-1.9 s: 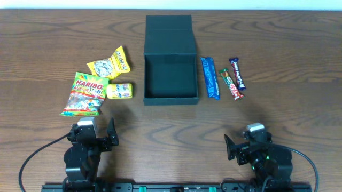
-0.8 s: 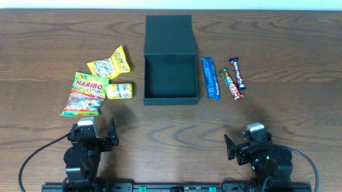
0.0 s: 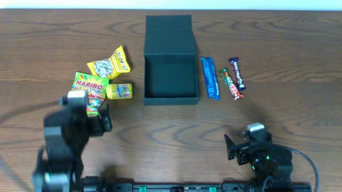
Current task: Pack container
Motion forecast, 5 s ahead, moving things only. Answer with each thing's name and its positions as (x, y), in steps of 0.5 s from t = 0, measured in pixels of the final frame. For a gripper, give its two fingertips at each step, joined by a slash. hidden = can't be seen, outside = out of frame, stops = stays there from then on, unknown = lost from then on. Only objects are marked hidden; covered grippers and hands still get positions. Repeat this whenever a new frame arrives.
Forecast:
green Haribo candy bag: (85, 95) (85, 95) (85, 95) (86, 93) (84, 92) (126, 83) (167, 74) (167, 77) (168, 80) stops
left gripper: (65, 101)/(107, 103) (73, 85)/(97, 106) (83, 76)/(94, 108) (85, 80)/(89, 105) (84, 84)/(87, 101) (127, 76)/(132, 94) (170, 68)/(177, 87) (156, 60)/(170, 81) (143, 52)/(163, 76) (133, 55)/(152, 77) (131, 56)/(149, 77)
right gripper: (225, 135)/(262, 128) (225, 135)/(262, 128) (225, 135)/(262, 128) (225, 135)/(262, 128) (225, 135)/(262, 128) (225, 135)/(262, 128) (225, 135)/(262, 128) (224, 132)/(258, 124) (224, 128)/(254, 120) (222, 118)/(242, 113) (222, 101)/(223, 82)

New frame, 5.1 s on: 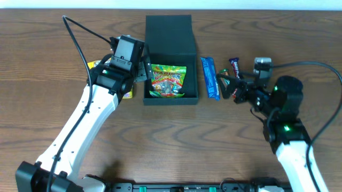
blue snack packet: (211, 78) (211, 78) (211, 78) (211, 78) (209, 80) (200, 80) (191, 80) (187, 80) stops
left gripper: (131, 56)/(149, 77) (131, 56)/(149, 77) (124, 59)/(145, 76) (124, 59)/(145, 76) (123, 59)/(144, 76) (116, 59)/(139, 76) (110, 60)/(134, 75) stops
right gripper: (222, 97)/(219, 75) (213, 83)/(213, 65) (206, 88)/(215, 73) (206, 89)/(215, 78) (206, 88)/(215, 80) (195, 86)/(205, 79) (185, 84)/(196, 78) (179, 85)/(193, 79) (183, 88)/(193, 83) (182, 93)/(192, 90) (182, 93)/(192, 90)

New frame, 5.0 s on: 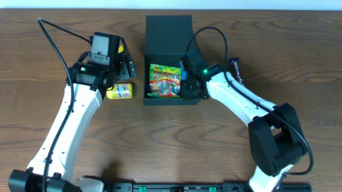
yellow candy bag: (110, 66) (110, 66) (111, 66) (111, 64) (112, 55) (144, 63) (163, 76) (159, 78) stops
left gripper: (107, 60)/(133, 75) (107, 58)/(131, 73) (110, 53)/(127, 77) (113, 53)/(121, 74) (115, 46)/(121, 59) (147, 52)/(153, 64) (168, 62)/(174, 74) (128, 41)/(138, 54) (94, 29)/(107, 44) (83, 35)/(97, 50) (83, 35)/(97, 50)
right gripper: (182, 93)/(192, 90) (196, 71)/(198, 54) (200, 68)/(201, 47) (201, 68)/(202, 47) (210, 65)/(212, 45) (230, 65)/(235, 46) (240, 66)/(246, 47) (215, 67)/(218, 48) (186, 76)/(184, 60) (167, 86)/(163, 73) (163, 81)/(158, 67)

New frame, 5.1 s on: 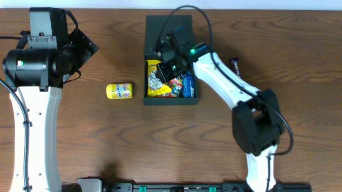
yellow Mentos bottle: (120, 91) (120, 91) (120, 91) (120, 91) (120, 90) (119, 91) (131, 82) (165, 67) (178, 78) stops
left gripper: (83, 35)/(97, 50) (85, 37)/(99, 56) (114, 80)/(99, 115) (115, 73)/(117, 109) (118, 72)/(121, 101) (120, 79)/(120, 100) (131, 71)/(133, 88) (160, 60)/(173, 70) (163, 68)/(177, 76) (137, 41)/(150, 59) (126, 29)/(137, 51)
right gripper: (162, 80)/(158, 67) (160, 85)/(156, 73) (209, 56)/(205, 40) (210, 58)/(208, 41) (212, 59)/(210, 43) (217, 59)/(216, 42) (238, 57)/(239, 39) (260, 58)/(265, 39) (255, 65)/(260, 47) (236, 82)/(244, 65) (228, 91)/(237, 76)

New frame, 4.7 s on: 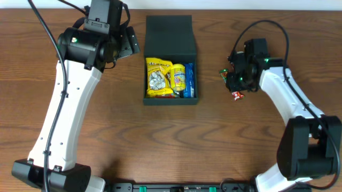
red and green KitKat bar: (231, 84) (231, 84) (231, 84) (232, 82) (223, 75) (196, 74) (190, 79) stops
purple Dairy Milk bar: hidden hidden hidden hidden hidden hidden (237, 74) (237, 74) (237, 74) (236, 66) (223, 57)
left gripper: (126, 29)/(137, 51) (126, 29)/(138, 51) (127, 29)/(138, 51) (128, 28)/(139, 50) (128, 28)/(138, 50) (124, 29)/(135, 51) (124, 29)/(135, 51) (124, 29)/(135, 51) (124, 29)/(135, 51) (123, 29)/(134, 51) (114, 27)/(125, 50)
right gripper: (227, 90)/(236, 74) (228, 91)/(237, 79) (229, 93)/(238, 84) (228, 90)/(237, 82) (219, 84)/(229, 77) (193, 75)/(202, 70) (208, 76)/(223, 71) (231, 78)/(245, 73) (233, 83)/(244, 78) (232, 77)/(242, 73) (221, 68)/(230, 62)

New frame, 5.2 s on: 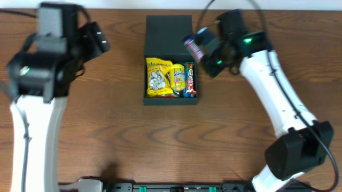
purple Dairy Milk bar: (198, 53) (170, 83) (168, 95) (168, 95) (168, 95) (168, 95) (168, 95) (167, 96) (166, 96) hidden hidden
dark green box with hinged lid: (170, 60) (170, 60) (170, 60) (170, 60) (170, 60) (170, 60) (170, 60) (169, 56) (167, 53) (168, 74) (168, 80)
left gripper: (95, 25)/(108, 49) (76, 31)/(95, 58) (77, 33)/(96, 60) (76, 38)/(90, 60) (113, 28)/(120, 38) (136, 37)/(137, 46) (139, 50)/(141, 54) (136, 38)/(137, 42) (133, 25)/(133, 30) (133, 14)/(134, 19) (125, 29)/(128, 35)
right gripper: (200, 63)/(207, 55) (174, 90)/(175, 79) (175, 101)/(176, 90) (187, 72)/(181, 58) (217, 63)/(217, 47) (206, 49)/(205, 43) (197, 52)/(197, 49) (197, 45)/(197, 39) (197, 37)/(198, 29) (205, 36)/(205, 31) (215, 43)/(214, 39)

